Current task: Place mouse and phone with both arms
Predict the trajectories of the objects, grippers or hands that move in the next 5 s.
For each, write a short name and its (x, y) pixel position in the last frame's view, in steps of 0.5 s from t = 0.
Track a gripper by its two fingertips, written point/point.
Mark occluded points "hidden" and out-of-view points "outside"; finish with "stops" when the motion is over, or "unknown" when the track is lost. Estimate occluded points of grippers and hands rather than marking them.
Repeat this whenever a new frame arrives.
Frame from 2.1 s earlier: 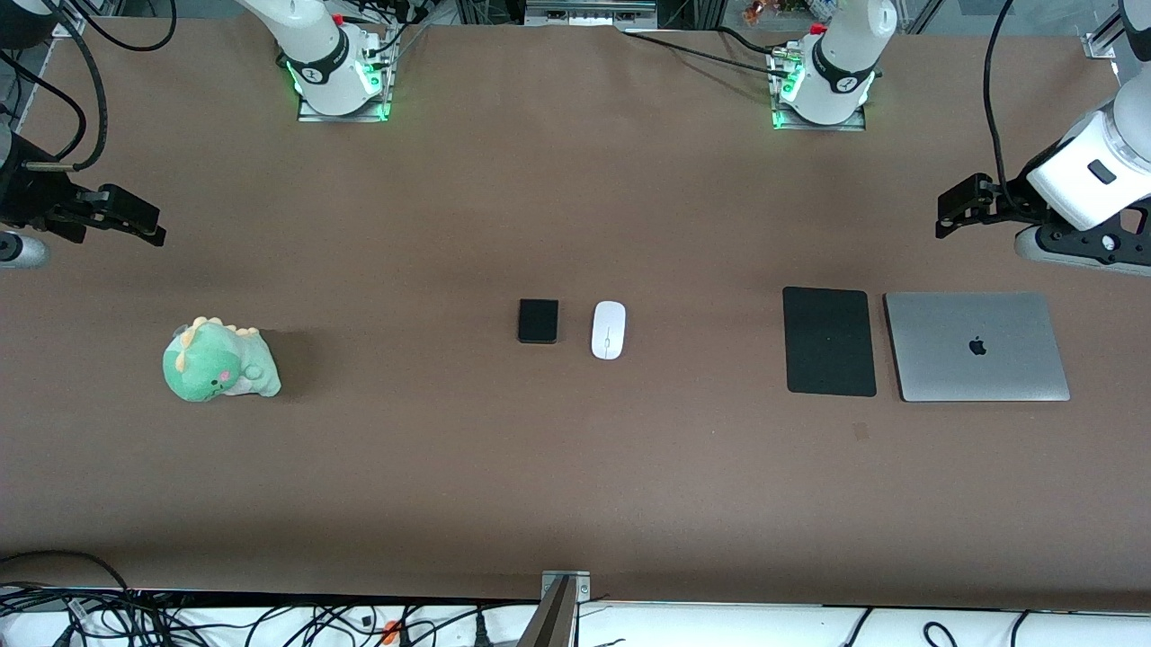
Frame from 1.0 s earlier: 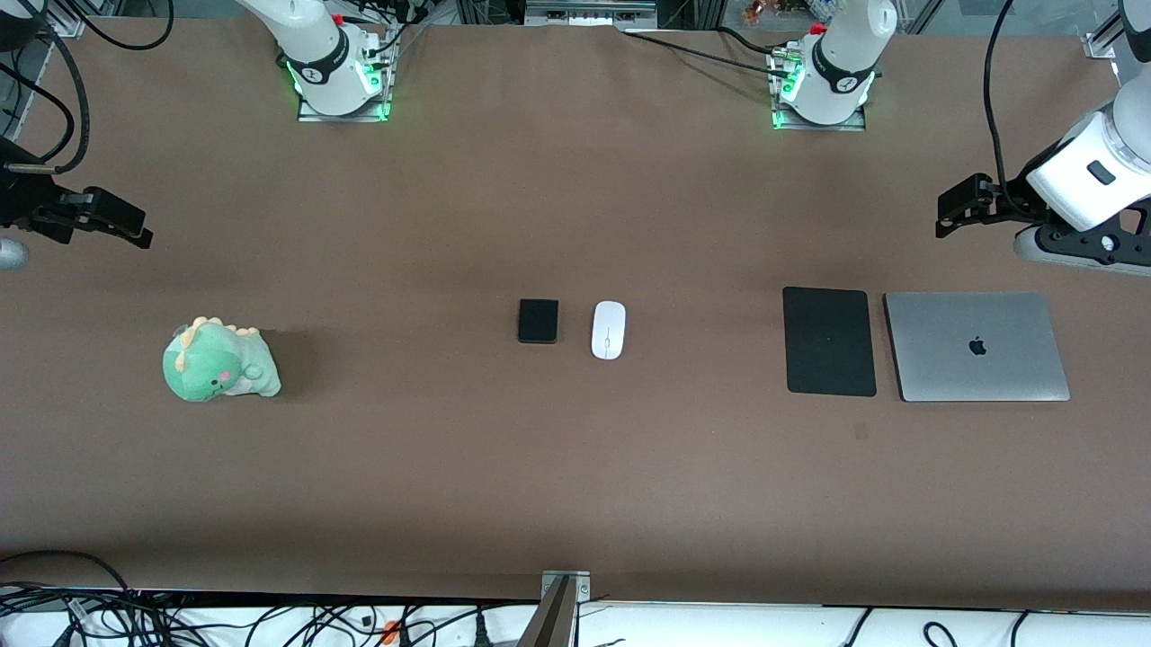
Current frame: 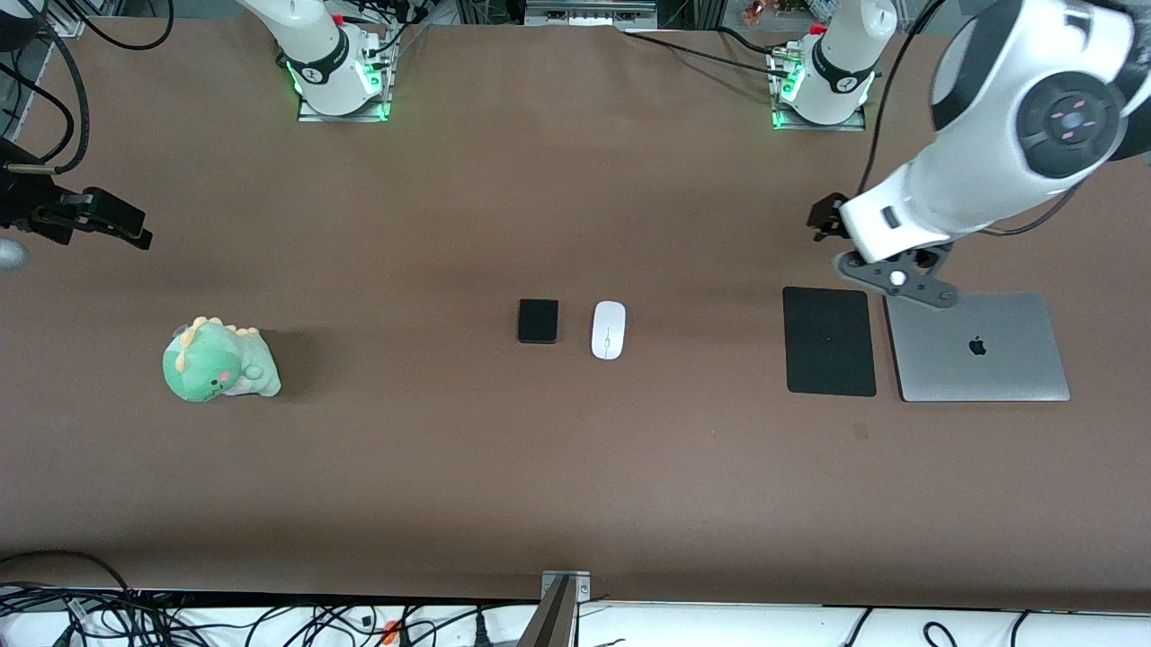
white computer mouse: (608, 329) (608, 329) (608, 329) (608, 329) (608, 329) (606, 332) hidden (845, 334) (841, 337) (835, 342) (829, 347)
robot's left gripper: (821, 235)/(885, 257) (714, 275)/(770, 295) (625, 314)/(675, 327) (588, 325)/(635, 331) (578, 329)/(623, 336) (593, 337)/(622, 342) (680, 345)/(715, 343) (795, 347)/(830, 346) (841, 351)/(873, 353) (817, 353)/(847, 355) (814, 352)/(856, 355)
robot's right gripper: (73, 238)/(146, 243) (73, 239)/(146, 244) (74, 240)/(147, 244) (76, 240)/(149, 245) (76, 242)/(149, 246) (77, 242)/(150, 246) (78, 245)/(151, 249) (111, 251)/(185, 251) (190, 276)/(261, 270) (234, 287)/(303, 277) (318, 305)/(380, 305)

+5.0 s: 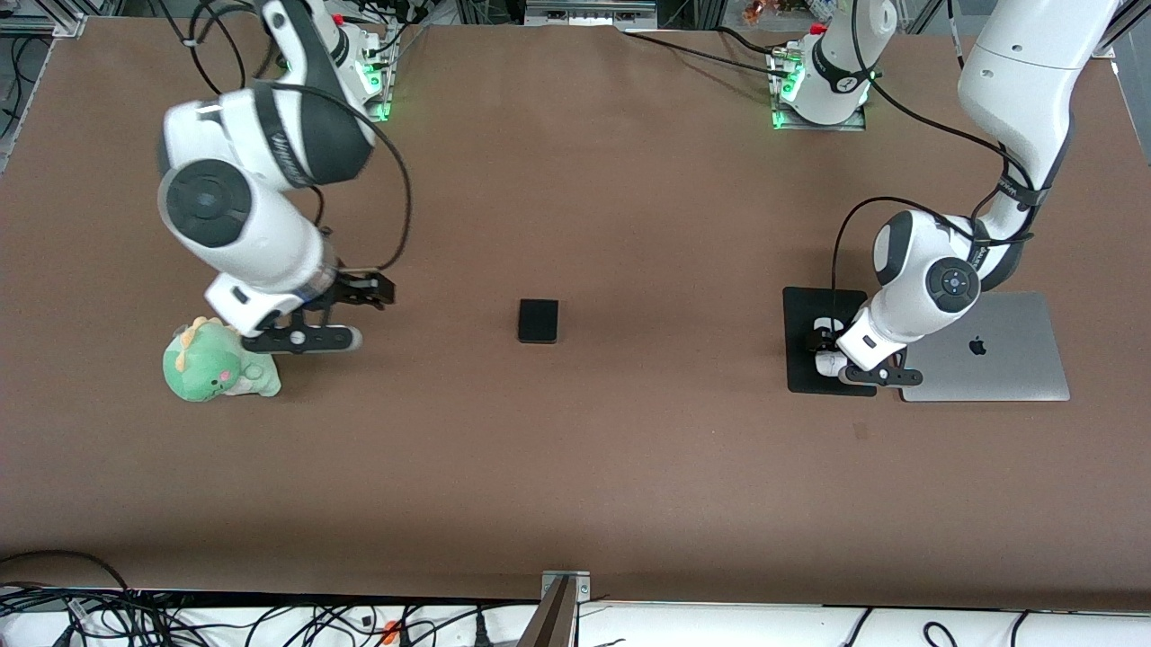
small black phone: (538, 320) (538, 320) (538, 320) (538, 320) (538, 320) (538, 320) (537, 320) (488, 334) (408, 351) (356, 352) (339, 351)
robot's left gripper: (813, 352)/(855, 355) (843, 342)/(896, 346) (886, 304)/(950, 310) (901, 301)/(971, 316) (952, 276)/(1029, 287) (948, 249)/(1022, 259) (945, 252)/(1018, 262) (966, 242)/(1040, 250) (952, 237)/(1028, 248) stops
robot's right gripper: (313, 304)/(376, 304) (420, 325)/(474, 334) (492, 334)/(542, 342) (514, 335)/(561, 340) (514, 334)/(560, 336) (513, 333)/(557, 333) (516, 332)/(553, 331) (465, 348)/(506, 346) (375, 367)/(416, 364) (322, 367)/(363, 366) (313, 364)/(353, 363)

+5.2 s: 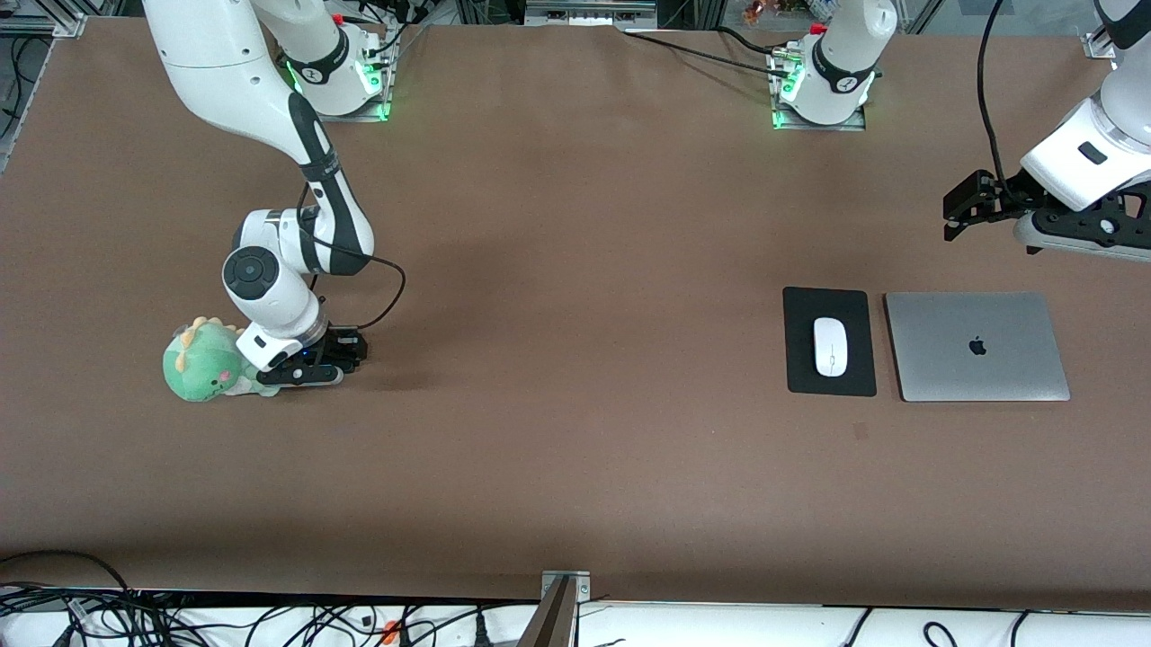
robot's right gripper: (312, 363)/(353, 362) (310, 361)/(357, 361) (300, 356)/(351, 355) (230, 314)/(288, 313) (149, 272)/(216, 270) (103, 253)/(173, 250) (87, 250)/(159, 249) (80, 249)/(153, 248) stops

